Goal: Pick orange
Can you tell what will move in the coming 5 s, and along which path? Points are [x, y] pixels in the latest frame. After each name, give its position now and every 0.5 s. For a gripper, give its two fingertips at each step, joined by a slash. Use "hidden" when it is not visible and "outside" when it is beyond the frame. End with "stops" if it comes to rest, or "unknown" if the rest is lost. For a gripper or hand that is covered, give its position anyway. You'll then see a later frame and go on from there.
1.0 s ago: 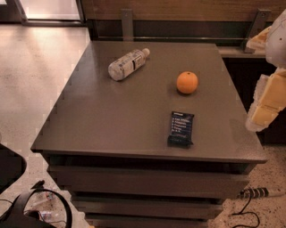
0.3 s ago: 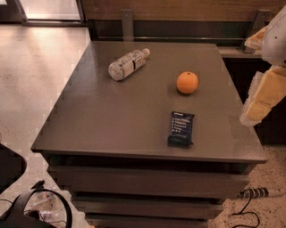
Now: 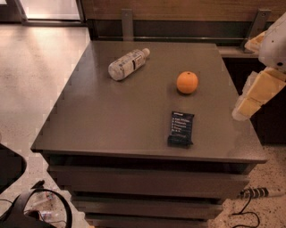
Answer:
robot gripper: [237, 116]/[247, 46] [217, 104]/[238, 46] [199, 94]/[227, 49] [188, 91]/[217, 54] [182, 89]/[211, 57] [180, 92]/[209, 62] [178, 95]/[206, 66] [176, 95]/[201, 70] [177, 92]/[194, 74] [180, 88]/[190, 76] [179, 87]/[189, 76]

